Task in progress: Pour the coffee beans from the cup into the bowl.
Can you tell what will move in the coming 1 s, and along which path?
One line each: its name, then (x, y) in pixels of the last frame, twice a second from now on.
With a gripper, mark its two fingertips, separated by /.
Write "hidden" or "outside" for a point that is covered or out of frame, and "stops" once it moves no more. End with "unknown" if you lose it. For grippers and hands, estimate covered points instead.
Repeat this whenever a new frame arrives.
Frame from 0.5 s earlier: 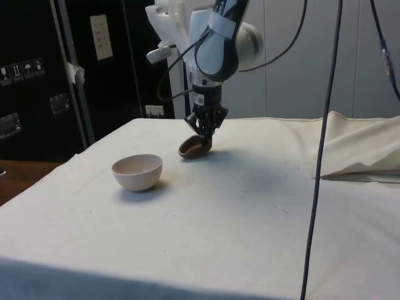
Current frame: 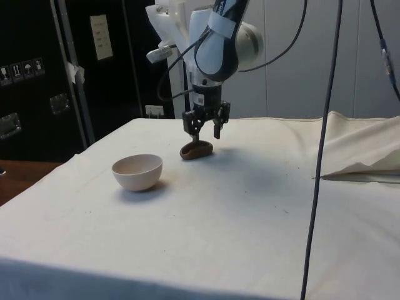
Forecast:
black robot gripper: (196, 143)/(217, 138) (189, 135)/(216, 126) (184, 125)/(212, 117)

